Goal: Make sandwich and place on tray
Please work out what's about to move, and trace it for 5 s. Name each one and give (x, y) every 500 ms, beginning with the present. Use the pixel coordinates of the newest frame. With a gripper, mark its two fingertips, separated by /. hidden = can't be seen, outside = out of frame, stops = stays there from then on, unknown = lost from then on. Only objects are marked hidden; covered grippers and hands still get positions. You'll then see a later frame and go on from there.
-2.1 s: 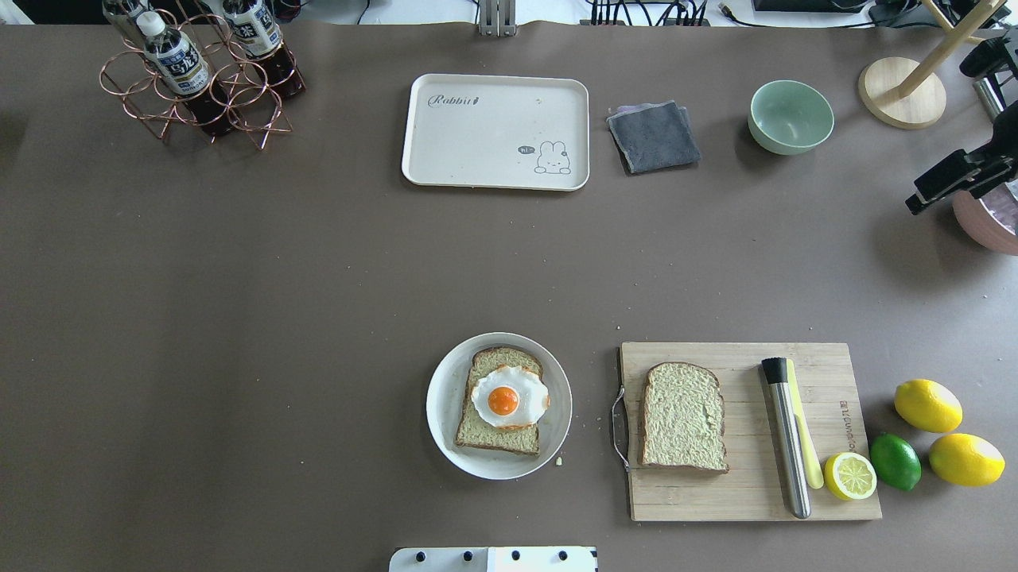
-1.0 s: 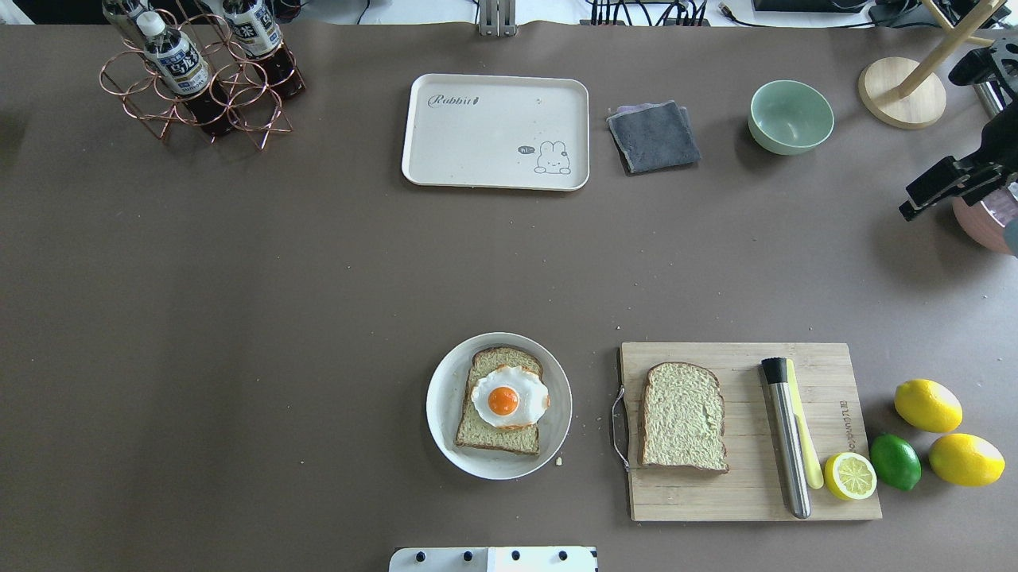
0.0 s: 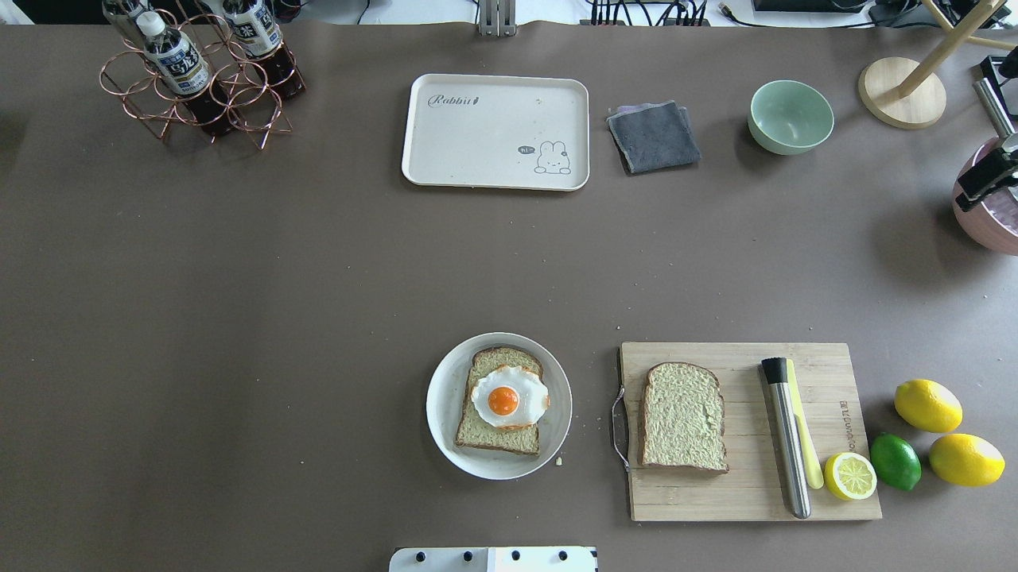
robot's right gripper: (963, 205)/outside (1007, 217)/outside outside outside (985, 261)/outside (878, 297)/(929, 284) (764, 355)/(813, 352) (699, 391)/(746, 394) (697, 407)/(739, 410) (699, 410)/(732, 412) (710, 412)/(716, 412)

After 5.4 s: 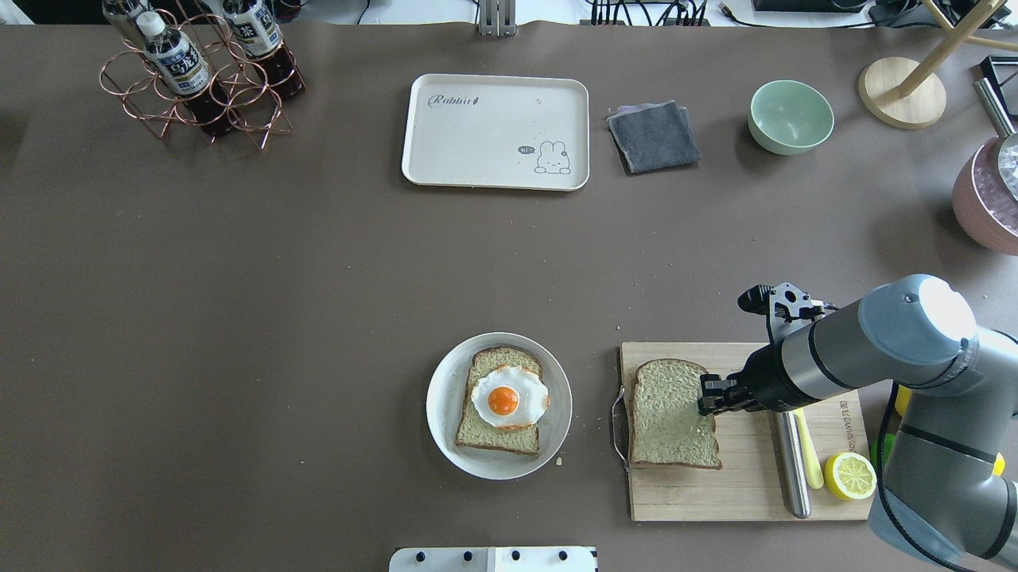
plain bread slice: (674, 415) (606, 390) (540, 390) (505, 402) stops
robot's left gripper: outside outside outside outside outside outside outside (44, 293)/(105, 285) (234, 347)/(294, 339) (349, 393)/(408, 388) (381, 399)/(432, 397)
robot's right gripper: (700, 406)/(706, 407) (656, 379)/(660, 380) (567, 379)/(571, 380) (533, 399)/(537, 400) (527, 400)/(531, 400) (524, 397)/(538, 399) (521, 352)/(575, 366) (573, 287)/(630, 303) (703, 249)/(758, 256) (875, 242)/(929, 236) (981, 255)/outside

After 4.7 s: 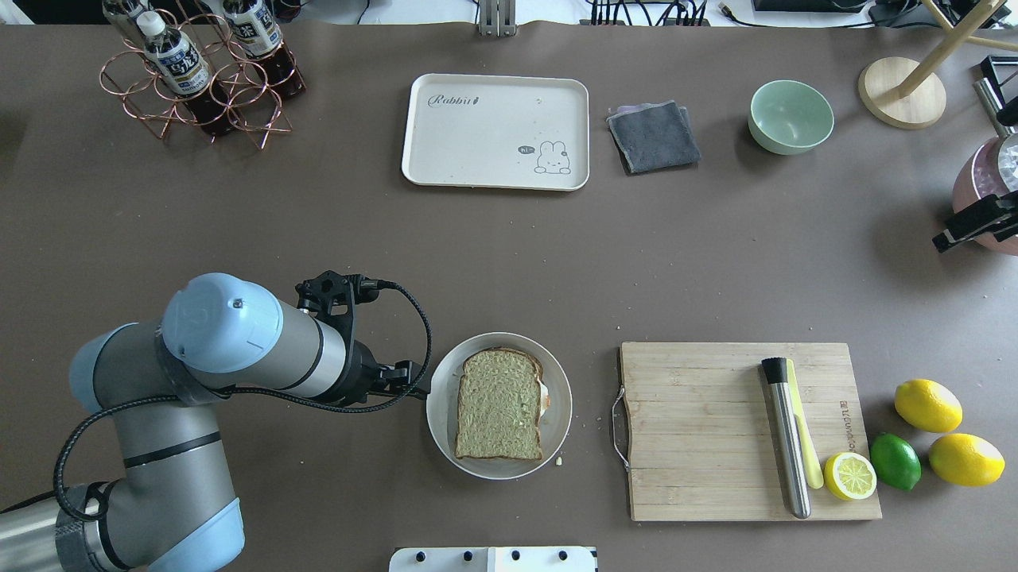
plain bread slice: (499, 405) (499, 405) (499, 405) (501, 392) (504, 372) (477, 288) (483, 200) (488, 129) (493, 118) (498, 118) (501, 121)
round white plate: (499, 405) (499, 405) (499, 405) (500, 393) (501, 374) (474, 288) (478, 201) (483, 131) (489, 119) stops
plain bread slice: (501, 404) (501, 404) (501, 404) (502, 391) (503, 372) (476, 290) (480, 205) (485, 136) (489, 124) stops
fried egg: (509, 397) (509, 397) (509, 397) (510, 385) (512, 366) (484, 282) hidden hidden hidden hidden hidden
robot's left gripper: (367, 395)/(423, 392) (388, 399)/(434, 397) (413, 399)/(450, 397) (433, 406)/(445, 405) (435, 381)/(437, 381) (406, 295)/(408, 294) (415, 183)/(417, 182) (422, 130)/(423, 130) (428, 117)/(429, 116) (433, 117)/(435, 116) (436, 120)/(438, 120)
robot's right gripper: (936, 246)/(991, 235) (989, 258)/outside (993, 259)/outside (995, 262)/outside (995, 264)/outside (1007, 273)/outside outside outside outside outside outside

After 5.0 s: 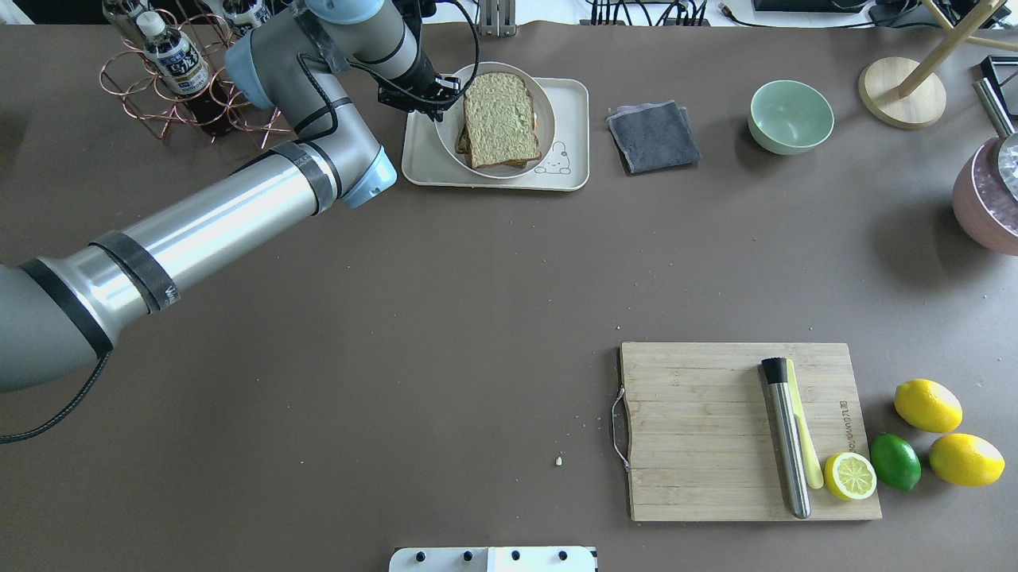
robot's left gripper: (436, 120)/(438, 120) (431, 125)/(440, 124) (425, 118)/(436, 117) (365, 104)/(386, 103) (239, 84)/(278, 86) (42, 88)/(99, 103) outside outside outside stops

